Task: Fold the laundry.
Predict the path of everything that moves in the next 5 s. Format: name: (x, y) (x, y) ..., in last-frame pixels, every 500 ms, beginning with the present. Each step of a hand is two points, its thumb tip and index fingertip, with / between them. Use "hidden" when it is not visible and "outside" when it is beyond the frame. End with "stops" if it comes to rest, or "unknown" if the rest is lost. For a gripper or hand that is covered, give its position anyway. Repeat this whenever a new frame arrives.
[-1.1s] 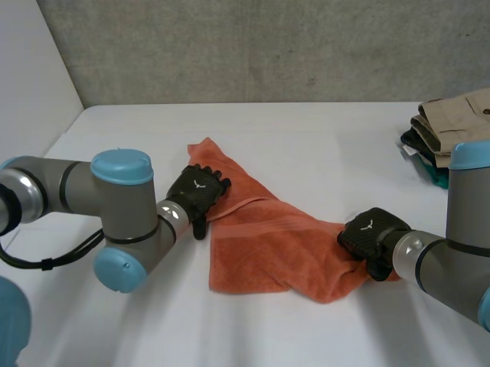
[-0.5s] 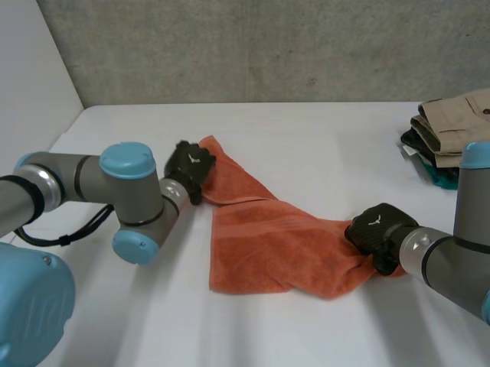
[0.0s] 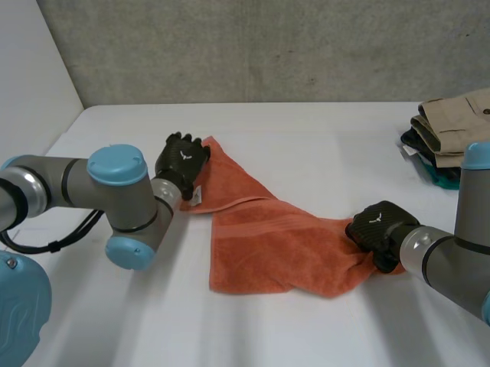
orange towel: (274, 233) (274, 233) (273, 229) (254, 213) (230, 132) (236, 91) (256, 177) (256, 168) (253, 150) (242, 95) (234, 67)
left black-gloved robot hand: (188, 197)/(207, 150) (189, 218)/(206, 174) (182, 192)/(194, 159) (148, 164)/(156, 140) (105, 99)/(111, 83) (106, 79)/(110, 66) (139, 174)/(144, 155) (128, 155)/(133, 135) (119, 140)/(125, 119) outside outside
right black-gloved robot hand: (383, 269)/(360, 247) (383, 271)/(359, 249) (388, 249)/(367, 229) (381, 198)/(362, 180) (376, 114)/(358, 91) (378, 112)/(350, 71) (364, 205)/(326, 157) (353, 173)/(335, 139) (350, 134)/(346, 112) (375, 67)/(367, 50) (393, 40)/(377, 20)

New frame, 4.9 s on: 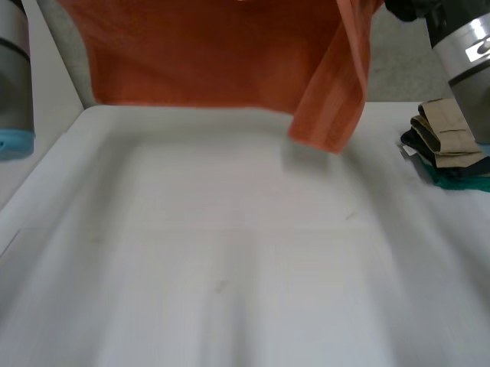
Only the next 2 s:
orange towel: (233, 50) (241, 134) (243, 183) (234, 182) (230, 183)
left black-gloved robot hand: outside outside (97, 161)/(101, 141) (83, 143)/(86, 123) (78, 137)/(79, 116)
right black-gloved robot hand: (396, 14)/(384, 1) (381, 143)/(349, 99) (365, 221)/(339, 162) (343, 222)/(346, 180) (328, 223)/(333, 198)

